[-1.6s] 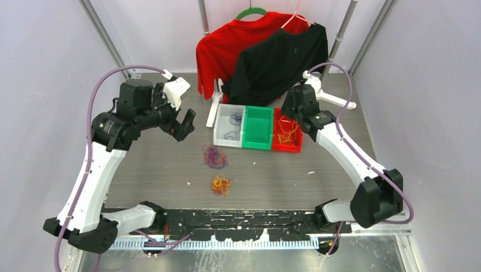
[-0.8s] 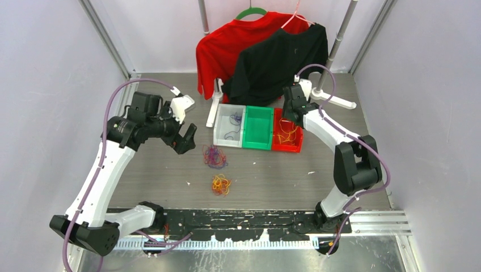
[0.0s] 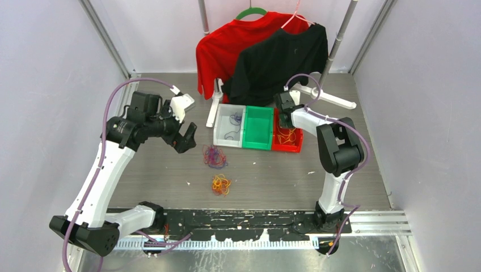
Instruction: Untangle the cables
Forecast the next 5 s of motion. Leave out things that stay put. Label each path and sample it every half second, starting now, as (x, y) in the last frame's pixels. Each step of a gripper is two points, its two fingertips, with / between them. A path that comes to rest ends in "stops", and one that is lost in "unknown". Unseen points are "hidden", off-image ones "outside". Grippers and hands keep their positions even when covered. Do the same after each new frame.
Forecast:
purple and red cable tangle: (215, 157) (215, 157) (215, 157) (215, 157) (215, 157) (211, 157) (205, 159) stops
robot's left gripper: (180, 128)/(196, 144) (180, 126)/(196, 142) (180, 126)/(196, 142) (180, 126)/(196, 143) (184, 137)/(198, 152) (181, 136)/(195, 150) (180, 136)/(193, 149) (180, 138)/(193, 151) (180, 138)/(193, 151) (182, 140)/(193, 154) (182, 141)/(193, 156)
robot's right gripper: (289, 126)/(290, 126) (279, 127)/(282, 127) (281, 103)/(286, 104) (284, 125)/(286, 126) (252, 118)/(265, 117) (219, 164)/(229, 158) (198, 166)/(208, 159) (209, 173)/(220, 165) (216, 182)/(219, 179) (213, 172)/(218, 168) (214, 180)/(219, 176)

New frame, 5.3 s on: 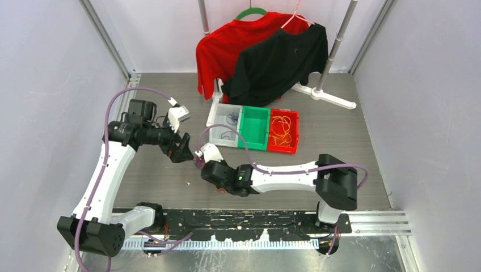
yellow cable: (221, 184) (216, 183) (208, 174) (207, 171) (199, 172) (199, 166) (199, 155) (196, 147) (197, 134) (184, 112) (165, 78)
yellow cable: (221, 185) (218, 183) (209, 173) (207, 171) (202, 176) (202, 172) (207, 170) (212, 178) (218, 177) (218, 169) (220, 170)
red cable: (220, 187) (222, 183) (208, 169) (208, 167) (203, 174) (203, 171) (207, 167) (212, 181) (217, 180) (218, 176) (220, 177)
robot's left gripper: (183, 142)/(194, 157) (190, 160)/(197, 177) (196, 154)/(203, 172) (200, 155)/(202, 161) (202, 153)/(202, 153) (202, 148)/(202, 148) (203, 146)/(203, 146) (202, 135)/(202, 136) (199, 121)/(199, 121) (184, 91)/(185, 91) (151, 52)/(152, 53)
robot's right gripper: (216, 174)/(217, 173) (213, 163)/(213, 162) (203, 157)/(204, 156) (198, 152)/(199, 151) (202, 151)/(206, 148) (214, 160)/(225, 148) (191, 159)/(201, 146) (193, 161)/(198, 156) (210, 166)/(218, 161) (213, 169)/(222, 163) (219, 172)/(223, 169)

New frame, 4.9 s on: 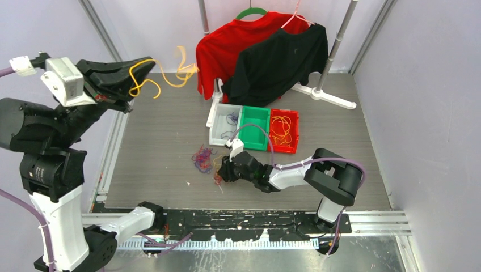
yellow cable: (164, 75) (171, 98) (186, 125) (189, 134) (189, 141) (247, 115) (279, 130) stops
robot's left gripper: (155, 56)/(155, 57) (164, 72)/(164, 73) (188, 111)/(189, 112) (190, 119)/(191, 119) (191, 124)/(193, 126) (182, 128)/(192, 149) (180, 129)/(191, 150) (180, 130)/(191, 151) (181, 129)/(192, 151) (182, 129)/(194, 150) (183, 133)/(195, 152)
robot's right gripper: (219, 172)/(223, 169) (212, 172)/(228, 163) (203, 159)/(216, 143) (191, 162)/(200, 145) (189, 150)/(190, 148) (234, 125)/(234, 125) (279, 123)/(279, 124) (280, 126)/(281, 127) (277, 121)/(281, 123) (269, 121)/(278, 122) (224, 158)/(234, 154)

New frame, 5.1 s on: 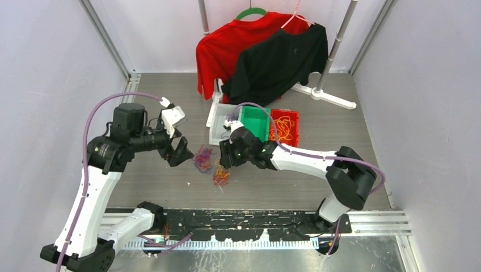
yellow cable: (222, 169) (222, 169) (222, 170) (222, 170) (215, 159) (208, 157) (205, 157) (202, 152) (197, 144) stops
red cable: (221, 177) (221, 177) (221, 177) (222, 177) (215, 162) (207, 162) (204, 165) (202, 161) stops
robot's left gripper: (183, 136)/(194, 154) (183, 142)/(193, 161) (182, 144)/(193, 164) (182, 144)/(193, 164) (183, 146)/(193, 167) (189, 149)/(200, 166) (194, 150)/(199, 157) (196, 151)/(197, 152) (190, 145)/(190, 145) (191, 144)/(192, 144) (193, 148)/(194, 148)
robot's right gripper: (221, 162)/(232, 158) (216, 162)/(224, 159) (213, 159)/(220, 157) (212, 162)/(216, 161) (208, 147)/(209, 147) (202, 145)/(202, 145) (198, 146)/(198, 146) (195, 149)/(196, 149) (210, 151)/(220, 143) (194, 160)/(209, 147) (197, 153)/(211, 143)

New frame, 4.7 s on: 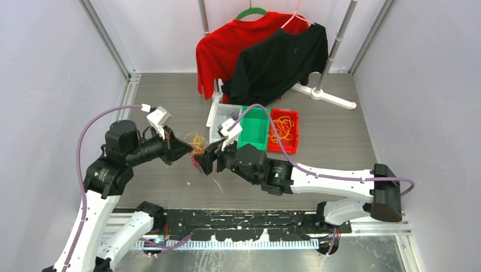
yellow cable: (197, 144) (196, 145) (195, 153) (198, 157) (199, 152) (195, 143) (184, 131) (179, 130) (182, 136) (184, 137) (187, 133)
red cable: (199, 156) (201, 159) (198, 167) (209, 173) (213, 176) (210, 179) (200, 162) (196, 163) (196, 175) (193, 174) (198, 166)
robot's left gripper: (192, 146)/(192, 146) (194, 150)/(195, 150) (198, 155)/(198, 155) (199, 145)/(199, 146) (194, 133)/(194, 134) (186, 119)/(186, 119) (172, 102)/(172, 103) (174, 104)/(174, 104) (178, 108)/(178, 109) (179, 113)/(180, 114) (177, 115)/(177, 115)
robot's right gripper: (195, 156)/(210, 144) (195, 150)/(210, 141) (187, 148)/(197, 142) (196, 159)/(201, 156) (202, 157)/(206, 156) (207, 163)/(213, 160) (214, 173)/(228, 168) (212, 168)/(228, 159) (190, 164)/(202, 144) (187, 159)/(196, 146) (193, 162)/(200, 152)

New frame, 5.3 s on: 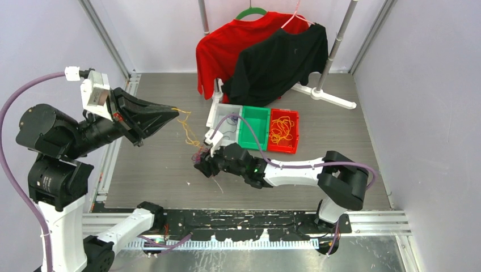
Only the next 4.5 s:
yellow cable: (189, 130) (169, 117) (179, 121) (202, 129) (187, 134) (189, 139) (196, 146) (196, 147) (199, 147) (202, 148)
red cable: (202, 161) (217, 173) (223, 178) stops
robot's left gripper: (179, 107)/(179, 108) (150, 77)/(150, 78) (166, 81)/(166, 82) (178, 102)/(178, 103) (174, 104)/(175, 105) (179, 112)/(179, 113) (185, 117)/(185, 118) (184, 119)/(185, 120) (186, 135)/(186, 135) (198, 139)/(198, 140)
robot's right gripper: (195, 164)/(202, 157) (211, 174)/(219, 167) (205, 167)/(221, 154) (205, 150)/(222, 134) (239, 139)/(260, 129) (246, 125)/(268, 116) (201, 152)/(211, 133) (188, 147)/(192, 141) (214, 116)/(214, 116) (204, 113)/(204, 113)

